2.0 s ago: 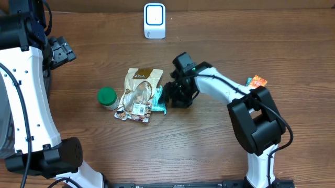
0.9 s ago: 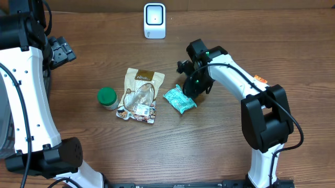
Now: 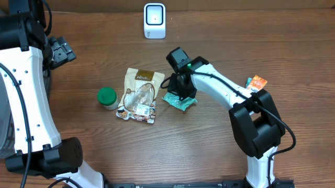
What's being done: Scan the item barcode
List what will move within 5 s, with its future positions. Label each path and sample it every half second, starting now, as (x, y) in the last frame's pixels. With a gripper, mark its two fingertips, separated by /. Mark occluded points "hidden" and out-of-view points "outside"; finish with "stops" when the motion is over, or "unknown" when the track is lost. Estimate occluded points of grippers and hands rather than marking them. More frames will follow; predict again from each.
teal wipes packet: (180, 100) (176, 101) (177, 102) (177, 102) (177, 102) (177, 102) (177, 102) (175, 102) (174, 93) (174, 78) (178, 67)
robot's right gripper: (178, 93)/(178, 93) (174, 95)/(176, 96) (162, 101)/(176, 99) (184, 86)/(200, 84) (194, 83)/(213, 83) (188, 97)/(206, 103) (177, 100)/(191, 107) (179, 102)/(185, 106) (178, 100)/(179, 100) (183, 77)/(184, 77) (187, 75)/(188, 75)

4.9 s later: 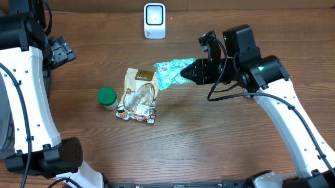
teal wipes packet: (175, 73) (181, 61) hidden (166, 3) (161, 11) (168, 19) (174, 27) (186, 40) (219, 67) (240, 87) (242, 93)
robot's right gripper: (185, 77)/(185, 76) (199, 24)/(199, 24) outside (167, 2)/(167, 2) (167, 10)/(167, 10) (169, 7)/(169, 7) outside (214, 54)/(214, 54) (247, 78)/(247, 78) (251, 88)/(254, 90) (254, 91)/(264, 96)

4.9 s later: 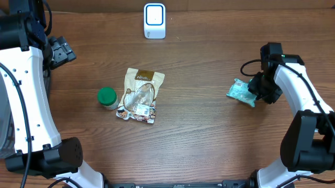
beige and brown snack pouch: (140, 95) (140, 95) (140, 95) (140, 95) (140, 95) (140, 95) (140, 96) (140, 98) (145, 104) (154, 101) (154, 101)
robot's right gripper: (255, 93)/(264, 98) (241, 73)/(251, 78) (216, 78)/(227, 82) (177, 88)/(188, 91) (158, 99)/(169, 102) (150, 109)/(159, 111) (152, 111)/(160, 113) (150, 112)/(150, 112) (167, 113)/(167, 113) (170, 91)/(176, 88) (139, 125)/(148, 122)

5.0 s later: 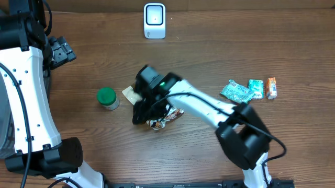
beige and brown snack pouch: (154, 101) (159, 97) (159, 90) (159, 86) (158, 87) (150, 91) (130, 102) stops
green-lidded jar: (108, 98) (108, 98) (108, 98) (108, 98) (108, 98) (105, 100) (90, 106) (88, 107) stops
robot's left gripper: (34, 76)/(65, 59) (34, 76)/(65, 59) (34, 76)/(65, 59) (34, 76)/(65, 59) (34, 76)/(65, 59) (34, 76)/(65, 59) (34, 76)/(65, 59) (34, 76)/(65, 59) (33, 68)/(63, 51) (67, 71)/(67, 71) (66, 96)/(66, 96)
robot's right gripper: (139, 125)/(148, 122) (158, 128)/(170, 124) (186, 86)/(198, 87) (172, 71)/(184, 72) (171, 56)/(183, 55) (161, 73)/(171, 72) (143, 84)/(153, 80) (157, 92)/(170, 92) (152, 106)/(163, 107) (154, 103)/(166, 104) (154, 103)/(166, 104)

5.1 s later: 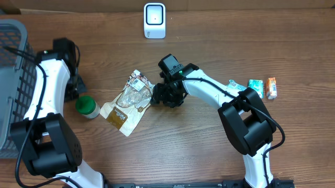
beige and brown snack pouch: (130, 102) (131, 102) (144, 100) (148, 100) (149, 99) (151, 103) (155, 110) (158, 115) (158, 114) (157, 112) (156, 111)
green-lidded jar: (87, 107) (93, 106) (110, 107) (113, 111) stops
robot's left gripper: (69, 100)/(69, 100) (77, 103)/(77, 103) (102, 97)/(102, 97) (114, 96)/(114, 96) (113, 93)/(114, 93) (114, 93)/(114, 93) (124, 89)/(124, 89) (146, 97)/(146, 97) (147, 103)/(147, 103) stops
robot's right gripper: (154, 103)/(166, 104) (154, 103)/(166, 104) (158, 101)/(172, 103) (168, 92)/(180, 94) (159, 101)/(165, 102) (180, 102)/(180, 102) (170, 104)/(175, 101) (167, 98)/(174, 96) (167, 98)/(173, 97) (160, 107)/(166, 107) (159, 111)/(159, 111)

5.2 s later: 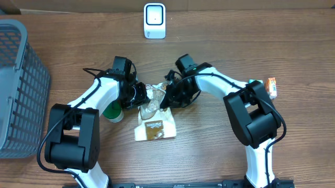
beige and brown snack pouch: (155, 111) (158, 110) (158, 109) (166, 98) (169, 98) (170, 98) (171, 98) (167, 99) (164, 100) (173, 89) (181, 79)
robot's left gripper: (146, 102)/(146, 102) (139, 82)/(139, 82) (102, 64)/(102, 64) (118, 66)/(119, 66) (148, 88)/(148, 88) (153, 91)/(153, 91) (157, 93)/(157, 93) (155, 93)/(155, 93) (152, 95)/(152, 95) (128, 57)/(130, 57) (75, 73)/(101, 64)
robot's right gripper: (164, 106)/(164, 106) (167, 103)/(167, 103) (164, 100)/(164, 100) (172, 89)/(172, 89) (177, 90)/(177, 90) (178, 90)/(178, 90) (172, 91)/(179, 93) (167, 99)/(169, 99) (168, 97)/(168, 97) (175, 89)/(175, 89) (181, 80)/(181, 80)

